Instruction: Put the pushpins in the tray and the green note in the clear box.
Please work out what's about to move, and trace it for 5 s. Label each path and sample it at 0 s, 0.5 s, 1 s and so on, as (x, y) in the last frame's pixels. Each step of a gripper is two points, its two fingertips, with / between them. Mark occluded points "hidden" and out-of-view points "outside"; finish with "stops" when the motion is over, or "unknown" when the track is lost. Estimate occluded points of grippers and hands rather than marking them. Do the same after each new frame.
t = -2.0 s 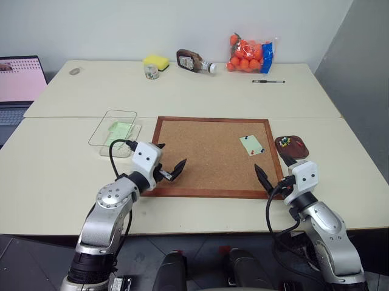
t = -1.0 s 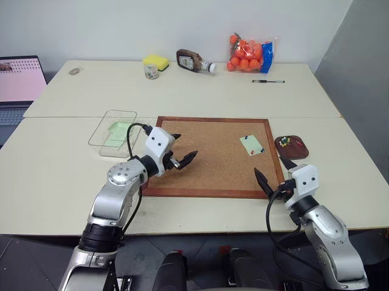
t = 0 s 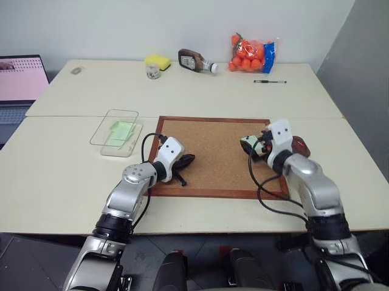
right gripper: (240, 140)/(262, 130) (239, 138)/(253, 132) (244, 138)/(249, 136) (246, 137)/(249, 136) (247, 126)/(249, 125) (272, 139)/(274, 138) (288, 148)/(291, 146) (280, 143)/(292, 140) (257, 147)/(277, 139) (257, 152)/(270, 148) (262, 152)/(264, 150)

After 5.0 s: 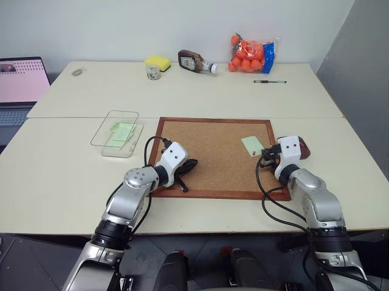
green paper note: (252, 145) (252, 145) (252, 145) (252, 145) (252, 145) (252, 145) (252, 145) (252, 145) (252, 145) (254, 139) (253, 131)
left gripper: (198, 160)/(198, 161) (197, 160)/(198, 161) (197, 160)/(198, 162) (197, 160)/(198, 162) (197, 160)/(198, 162) (197, 160)/(198, 162) (197, 160)/(198, 162) (197, 160)/(198, 162) (197, 160)/(198, 162) (197, 160)/(198, 162) (201, 148)/(205, 155)
right gripper: (262, 152)/(264, 150) (267, 148)/(269, 146) (274, 143)/(276, 142) (288, 143)/(289, 142) (293, 147)/(295, 145) (281, 142)/(301, 139) (246, 150)/(267, 144) (247, 152)/(262, 148) (251, 153)/(253, 151) (252, 143)/(254, 141) (249, 129)/(251, 128)

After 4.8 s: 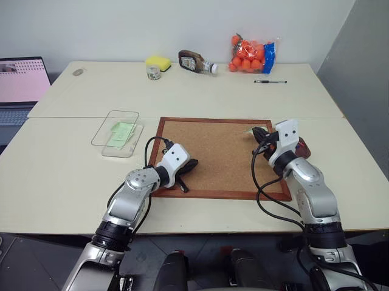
green paper note: (257, 130) (247, 133) (238, 134) (234, 136) (231, 134) (232, 133) (233, 133) (227, 130) (220, 126) (217, 128) (217, 126)
left gripper: (198, 160)/(199, 161) (206, 130)/(214, 145) (217, 119)/(226, 142) (224, 120)/(232, 143) (227, 128)/(230, 140) (228, 132)/(230, 138) (229, 135)/(230, 136) (222, 130)/(223, 131) (216, 128)/(217, 129) (214, 129)/(215, 131) (213, 128)/(214, 130)
right gripper: (252, 129)/(254, 127) (244, 131)/(246, 129) (234, 132)/(236, 130) (229, 133)/(231, 131) (229, 130)/(230, 129) (230, 126)/(232, 125) (233, 123)/(235, 122) (266, 129)/(268, 128) (290, 143)/(292, 141) (292, 150)/(298, 147) (288, 146)/(304, 142)

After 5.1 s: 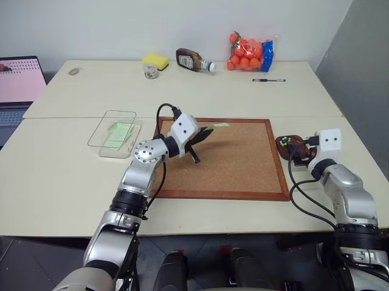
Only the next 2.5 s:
green paper note: (216, 126) (167, 119) (118, 113) (111, 122) (111, 129) (107, 131)
left gripper: (213, 128)/(213, 130) (165, 124)/(166, 125) (117, 120)/(119, 120) (95, 120)/(107, 119) (90, 115)/(122, 113) (147, 117)/(178, 120)
right gripper: (288, 145)/(306, 141) (234, 142)/(249, 127) (181, 139)/(193, 114) (167, 139)/(179, 112) (174, 139)/(187, 113) (229, 148)/(250, 135)

